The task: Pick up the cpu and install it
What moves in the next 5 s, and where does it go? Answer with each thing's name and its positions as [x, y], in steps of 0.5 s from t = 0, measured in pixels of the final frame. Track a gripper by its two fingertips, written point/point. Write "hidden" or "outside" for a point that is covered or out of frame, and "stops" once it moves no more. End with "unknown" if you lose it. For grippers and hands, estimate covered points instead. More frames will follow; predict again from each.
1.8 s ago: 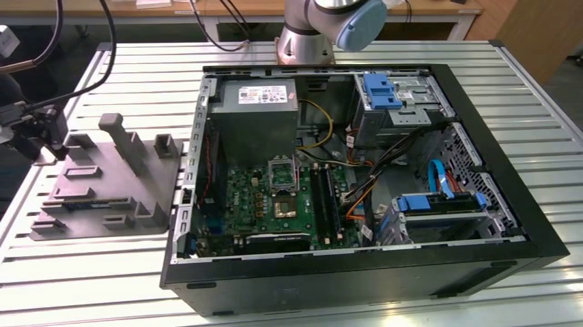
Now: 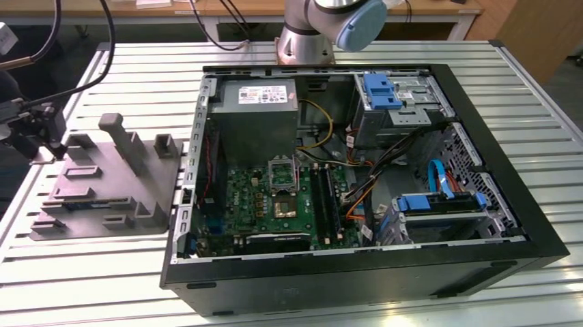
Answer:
silver square CPU chip: [44, 157] [42, 156] [41, 155] [39, 154] [37, 153] [36, 151] [35, 150] [34, 149] [32, 147] stops
gripper: [65, 160]/[41, 161] [65, 159]/[41, 160] [64, 159]/[40, 159] [62, 158]/[39, 159] [61, 156]/[37, 157] [60, 155]/[36, 156] [58, 154]/[34, 154] [57, 152]/[33, 153] [56, 151]/[31, 152] stops

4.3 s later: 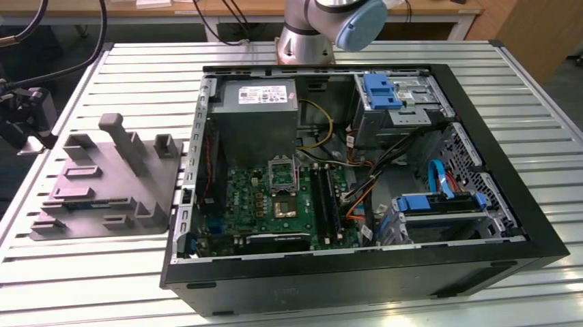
silver square CPU chip: [31, 146] [30, 145] [29, 144] [27, 143] [26, 142] [25, 141] [24, 140] [23, 139] [21, 138] stops
gripper: [55, 150]/[30, 151] [54, 149]/[29, 150] [52, 148]/[27, 149] [51, 147]/[26, 148] [50, 145]/[25, 146] [49, 144]/[24, 145] [48, 143]/[22, 144] [47, 142]/[21, 143] stops

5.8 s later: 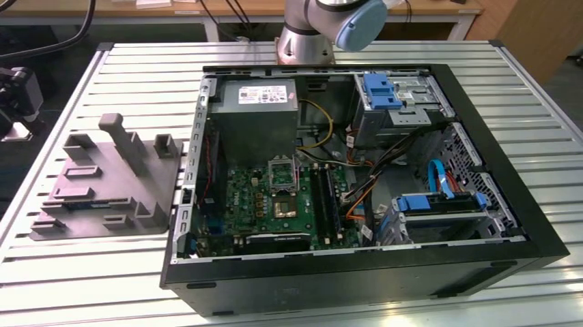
silver square CPU chip: [16, 134] [15, 132] [13, 131] [12, 129] [11, 128] [10, 126] [8, 125] [7, 123] [5, 121] [3, 119] [1, 116]
gripper: [42, 137]/[16, 138] [41, 136]/[15, 137] [40, 135]/[13, 136] [39, 134]/[12, 135] [38, 133]/[11, 134] [37, 132]/[10, 133] [36, 131]/[9, 132] [35, 130]/[8, 131] [33, 128]/[6, 129] [30, 125]/[3, 126] [28, 122]/outside

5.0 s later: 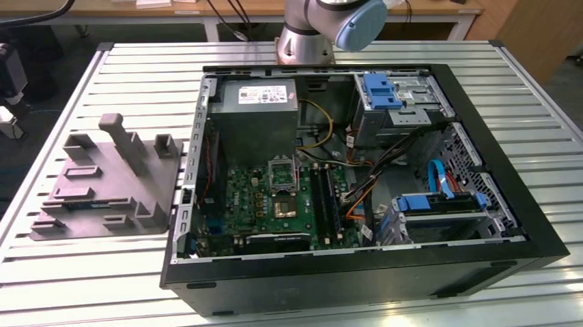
gripper: [28, 122]/outside [25, 120]/outside [22, 117]/outside [20, 114]/outside [17, 112]/outside [15, 109]/outside [12, 107]/outside [10, 104]/outside stops

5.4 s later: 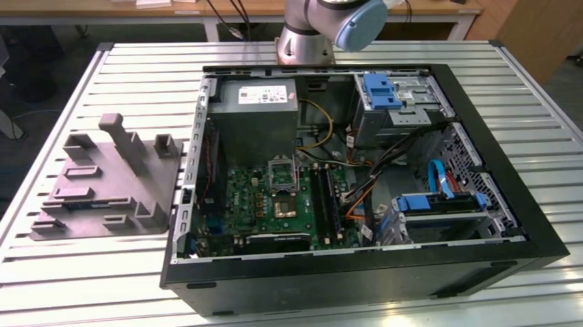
gripper: [10, 102]/outside [11, 102]/outside [12, 102]/outside [13, 102]/outside [14, 102]/outside [16, 102]/outside [17, 102]/outside stops

